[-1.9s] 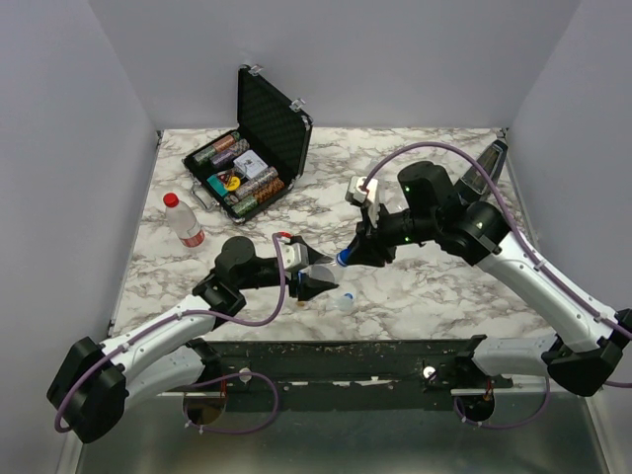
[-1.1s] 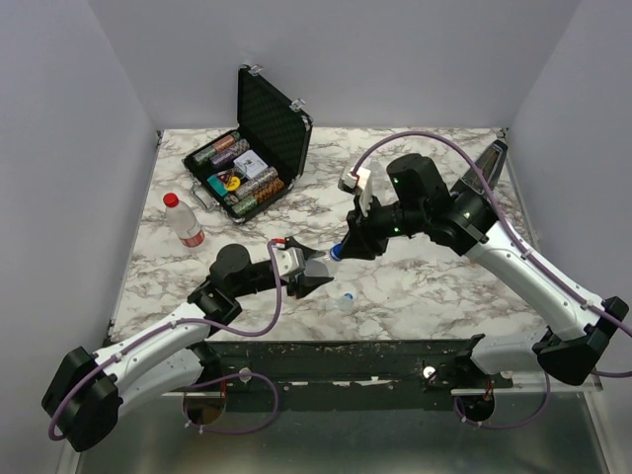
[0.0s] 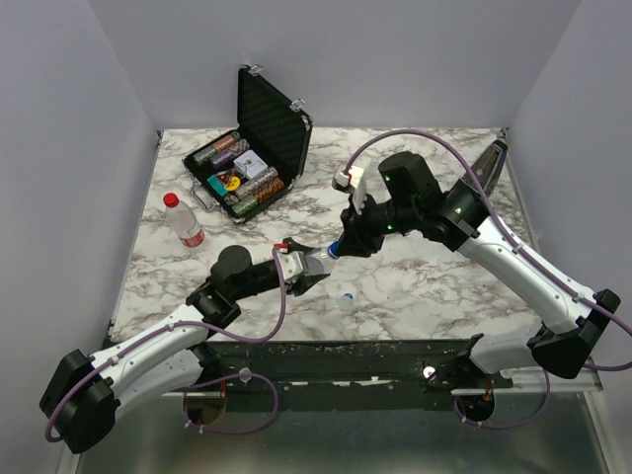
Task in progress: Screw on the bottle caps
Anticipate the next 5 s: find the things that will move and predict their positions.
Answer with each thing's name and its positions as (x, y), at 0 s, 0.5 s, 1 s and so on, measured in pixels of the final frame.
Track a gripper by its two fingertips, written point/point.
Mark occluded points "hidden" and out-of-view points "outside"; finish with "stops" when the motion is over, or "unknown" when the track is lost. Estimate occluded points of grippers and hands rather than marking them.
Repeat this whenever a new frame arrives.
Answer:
clear bottle with blue cap: (311, 266) (314, 274) (313, 271) (314, 272) (316, 279) (320, 284) (321, 285) (320, 284) (318, 278) (320, 268) (319, 259)
robot's left gripper: (324, 252)/(331, 273) (329, 260)/(335, 281) (326, 255)/(333, 276) (327, 255)/(334, 276) (333, 266)/(337, 287) (336, 269)/(339, 290) (336, 269)/(339, 290) (334, 266)/(336, 288) (331, 260)/(335, 281) (334, 248)/(339, 269) (331, 239)/(339, 260)
robot's right gripper: (336, 252)/(339, 244) (339, 259)/(340, 250) (336, 254)/(338, 246) (337, 253)/(340, 245) (342, 263)/(343, 254) (343, 265)/(343, 255) (339, 264)/(338, 253) (334, 261)/(332, 250) (333, 257)/(332, 245) (332, 265)/(331, 240) (336, 249)/(345, 214)

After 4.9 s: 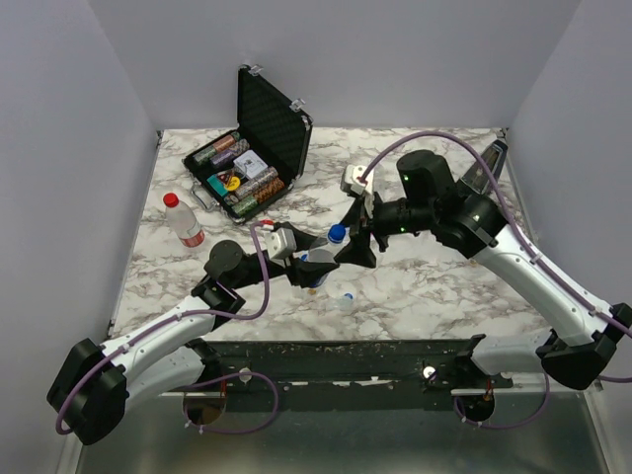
clear bottle with blue cap: (320, 260) (317, 258) (315, 257) (315, 257) (316, 257) (317, 258) (320, 263) (323, 272) (323, 277) (322, 282) (317, 282)
robot's left gripper: (332, 241)/(339, 262) (329, 237)/(337, 256) (327, 234)/(336, 253) (327, 235)/(336, 254) (326, 235)/(336, 254) (330, 235)/(338, 256) (333, 243)/(339, 264) (338, 252)/(341, 275) (339, 257)/(340, 281) (340, 262)/(339, 284) (334, 265)/(335, 287)
robot's right gripper: (335, 258)/(340, 226) (334, 223)/(354, 196) (325, 229)/(342, 212) (327, 227)/(338, 216) (329, 225)/(336, 218) (332, 226)/(339, 218) (333, 232)/(337, 223) (337, 244)/(339, 233) (338, 253)/(337, 241) (338, 258)/(336, 246) (334, 261)/(332, 250)

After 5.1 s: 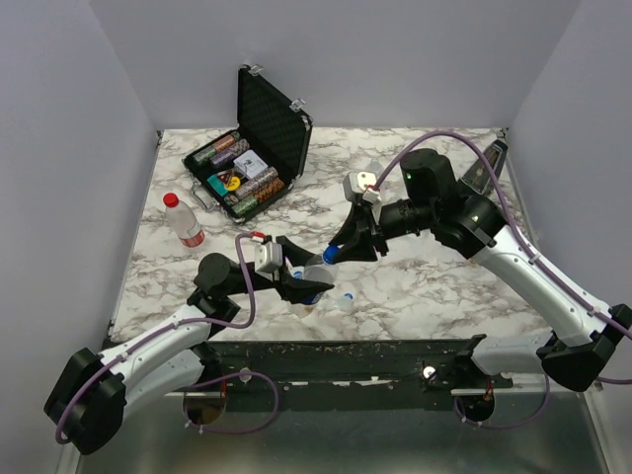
clear bottle with blue cap: (315, 281) (311, 266) (304, 247) (302, 238) (313, 232) (329, 247) (334, 257) (335, 258) (335, 259) (317, 254) (301, 240)
robot's left gripper: (330, 260)/(333, 282) (321, 246)/(329, 267) (314, 224)/(326, 243) (306, 218)/(320, 235) (316, 212)/(330, 229) (342, 232)/(349, 252) (348, 241)/(351, 263) (349, 243)/(351, 265) (349, 244)/(352, 265) (338, 239)/(343, 260) (301, 223)/(316, 239)
robot's right gripper: (333, 256)/(331, 244) (326, 244)/(326, 234) (325, 221)/(329, 213) (320, 213)/(327, 207) (347, 213)/(362, 192) (364, 238)/(364, 211) (363, 241)/(357, 218) (357, 240)/(350, 219) (352, 237)/(348, 225) (337, 234)/(337, 222) (309, 216)/(317, 211)

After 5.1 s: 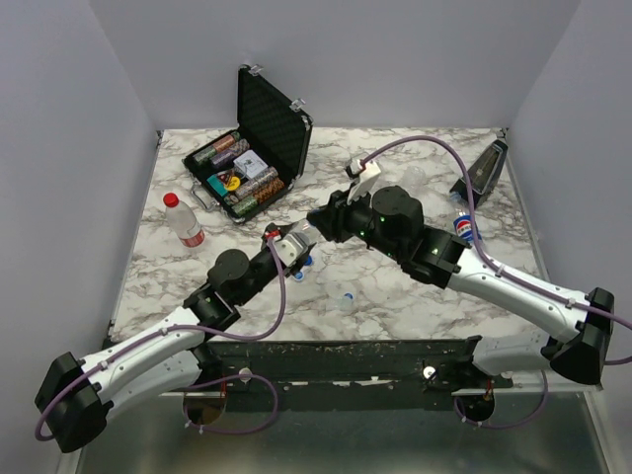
clear bottle with blue cap: (298, 236) (313, 247) (328, 259) (333, 264) (325, 258) (305, 241) (301, 230) (306, 231) (316, 271) (319, 279) (320, 279)
robot's left gripper: (299, 222)/(314, 239) (318, 221)/(331, 240) (345, 245)/(350, 267) (347, 248)/(351, 271) (347, 249)/(350, 272) (313, 223)/(327, 241) (299, 211)/(315, 226) (319, 219)/(327, 238) (334, 260)/(333, 281) (337, 270)/(334, 291) (338, 272)/(335, 293)
robot's right gripper: (309, 215)/(318, 210) (346, 197)/(364, 178) (352, 247)/(352, 215) (349, 250)/(346, 228) (346, 245)/(343, 233) (317, 217)/(321, 209) (316, 200)/(329, 196) (374, 230)/(390, 196) (373, 268)/(373, 235) (363, 284)/(356, 254) (358, 285)/(351, 260)

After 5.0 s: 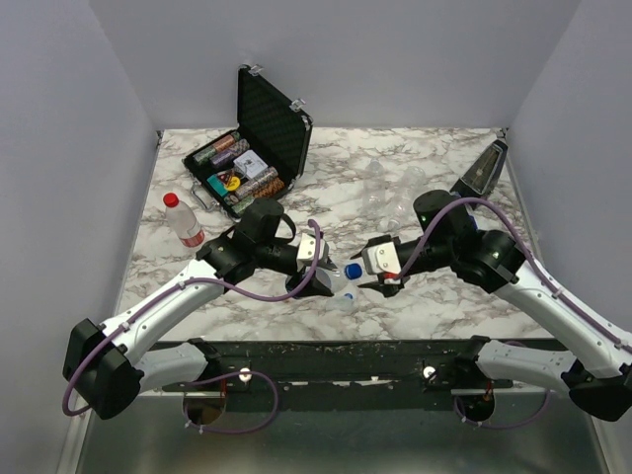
clear bottle with blue cap: (320, 279) (319, 279) (318, 267) (314, 259) (324, 268) (330, 288) (329, 289) (326, 283) (317, 260) (323, 257) (333, 291)
robot's left gripper: (338, 272)/(335, 293) (338, 272)/(335, 293) (331, 252)/(334, 274) (327, 237)/(334, 257) (340, 256)/(341, 278) (349, 282)/(344, 304) (349, 283)/(344, 305) (343, 269)/(342, 292) (326, 241)/(335, 261) (333, 238)/(340, 259) (354, 284)/(350, 306)
robot's right gripper: (358, 285)/(351, 260) (354, 279)/(351, 266) (346, 263)/(350, 254) (345, 250)/(353, 245) (371, 274)/(375, 242) (370, 297)/(363, 266) (364, 296)/(358, 272) (356, 281)/(356, 269) (345, 251)/(352, 248) (357, 252)/(370, 235) (374, 284)/(374, 251)

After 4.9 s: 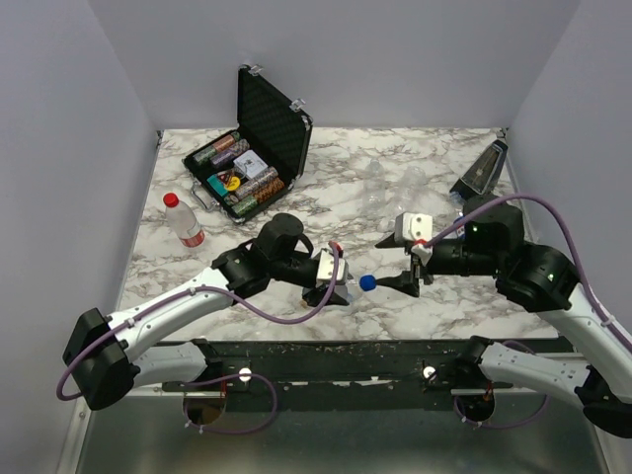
clear bottle with blue cap: (333, 290) (335, 294) (333, 292) (325, 280) (309, 257) (320, 254) (330, 280) (333, 290) (331, 285) (322, 266) (311, 243)
robot's left gripper: (354, 281)/(350, 303) (355, 288)/(350, 309) (357, 289)/(351, 309) (341, 268)/(343, 290) (320, 237)/(331, 256) (331, 237)/(338, 259) (353, 276)/(349, 298) (353, 282)/(348, 304) (353, 281)/(348, 303) (336, 248)/(342, 270) (307, 223)/(320, 241)
robot's right gripper: (374, 280)/(376, 247) (371, 296)/(366, 274) (368, 295)/(365, 280) (353, 276)/(354, 266) (343, 243)/(349, 240) (369, 260)/(378, 232) (374, 287)/(372, 256) (366, 292)/(361, 267) (361, 287)/(359, 274) (346, 253)/(352, 245) (353, 232)/(362, 226)

